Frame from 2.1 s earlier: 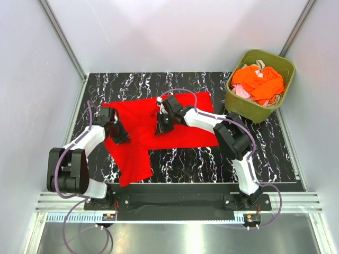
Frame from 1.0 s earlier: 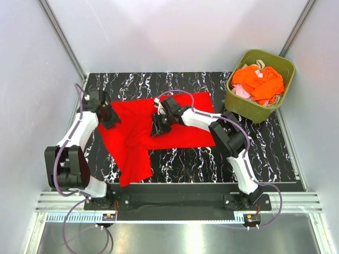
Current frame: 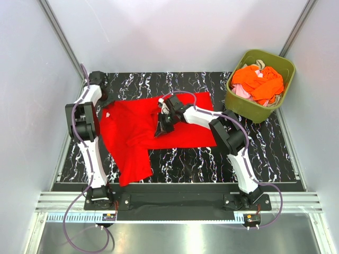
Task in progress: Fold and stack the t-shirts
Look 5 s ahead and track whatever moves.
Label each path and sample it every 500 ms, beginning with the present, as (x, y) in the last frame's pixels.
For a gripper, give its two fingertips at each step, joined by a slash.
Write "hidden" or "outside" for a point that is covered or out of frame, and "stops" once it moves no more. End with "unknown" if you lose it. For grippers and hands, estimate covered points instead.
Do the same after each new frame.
red t-shirt: (154, 129) (154, 126) (154, 126) (154, 126) (155, 124) (156, 122) stops
robot's left gripper: (107, 108)/(111, 105) (109, 101)/(114, 98) (108, 93)/(113, 89) (109, 100)/(113, 96) (110, 96)/(115, 92) (103, 101)/(111, 93) (111, 155)/(117, 147) (111, 166)/(115, 159) (115, 177)/(119, 171) (116, 174)/(119, 168) (118, 169)/(118, 169)
robot's right gripper: (156, 136)/(156, 136) (161, 129)/(162, 129) (189, 107)/(190, 107) (204, 109)/(205, 109) (208, 104)/(209, 104) (206, 96)/(211, 96) (203, 109)/(208, 110) (202, 109)/(207, 109) (202, 109)/(207, 109) (202, 110)/(207, 110) (203, 112)/(208, 113)

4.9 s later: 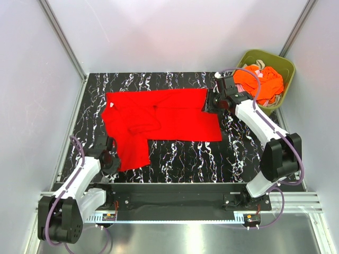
robot's left gripper: (117, 170)/(118, 169) (116, 153)/(116, 153) (113, 138)/(113, 138) (113, 136)/(113, 136) (112, 136)/(112, 136) (109, 133)/(109, 133) (107, 136)/(107, 136) stops
robot's right gripper: (203, 111)/(208, 111) (210, 129)/(215, 134) (217, 138)/(221, 142) (219, 136)/(223, 141) (219, 139)/(222, 143) (223, 140)/(223, 140) (225, 138)/(225, 138) (219, 140)/(222, 143) (219, 138)/(222, 142) (221, 140)/(221, 140) (220, 138)/(220, 138)

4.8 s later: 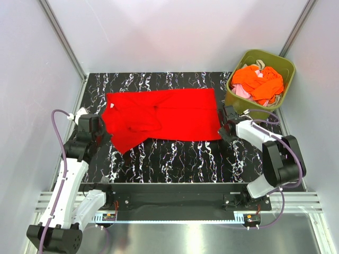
red t-shirt: (159, 117) (160, 117) (161, 114) (160, 111) stops
robot's left gripper: (108, 135)/(108, 135) (106, 131)/(106, 131) (110, 111)/(110, 111) (108, 101)/(108, 101) (108, 94)/(108, 94) (110, 93)/(110, 93) (111, 91)/(111, 91) (112, 94)/(112, 94) (113, 91)/(113, 91) stops
robot's right gripper: (223, 138)/(223, 138) (220, 138)/(220, 138) (216, 121)/(216, 121) (217, 114)/(217, 114) (217, 114)/(217, 114) (219, 111)/(219, 111) (218, 111)/(218, 111) (217, 110)/(218, 110) (212, 107)/(212, 107) (207, 111)/(209, 112) (208, 110)/(211, 111)

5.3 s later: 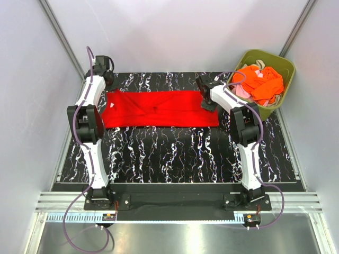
robot's left gripper: (115, 89)/(115, 89) (115, 89)/(115, 89) (115, 87)/(115, 87) (116, 85)/(116, 85) (120, 85)/(120, 85) (122, 82)/(122, 82) (122, 83)/(122, 83) (121, 83)/(121, 83) stops
robot's right gripper: (209, 111)/(212, 112) (210, 111)/(212, 112) (213, 112)/(213, 112) (214, 113)/(214, 113) (206, 106)/(207, 106) (183, 105)/(187, 104) (187, 112)/(190, 110) (189, 113)/(192, 111) (194, 110)/(194, 110) (196, 110)/(196, 110) (196, 106)/(198, 105)

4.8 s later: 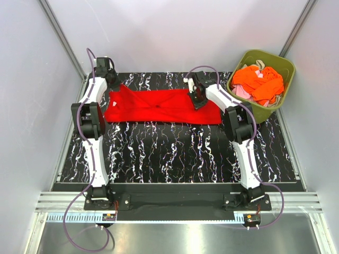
robot's right gripper: (196, 109)/(196, 109) (199, 108)/(203, 106) (207, 109)/(211, 106) (207, 110)/(211, 108) (208, 110)/(212, 107) (211, 109)/(211, 109) (212, 109)/(212, 109) (213, 109)/(213, 109) (213, 108)/(213, 108) (215, 107)/(215, 107) (215, 105)/(217, 105)

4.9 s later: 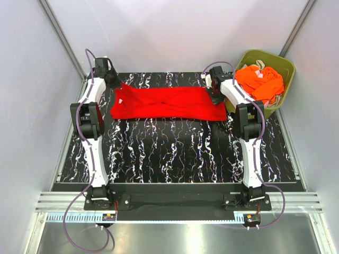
robot's left gripper: (121, 84)/(121, 84) (127, 80)/(127, 80) (127, 96)/(127, 96) (120, 85)/(121, 84) (111, 103)/(118, 99) (111, 117)/(118, 111) (115, 119)/(120, 114) (110, 114)/(112, 113) (108, 116)/(110, 114) stops
robot's right gripper: (216, 105)/(216, 105) (205, 102)/(209, 101) (190, 107)/(194, 105) (189, 106)/(194, 105) (189, 113)/(194, 113) (190, 114)/(196, 114) (191, 114)/(196, 114) (195, 120)/(201, 120) (205, 121)/(210, 125) (216, 116)/(219, 123) (218, 121)/(220, 128)

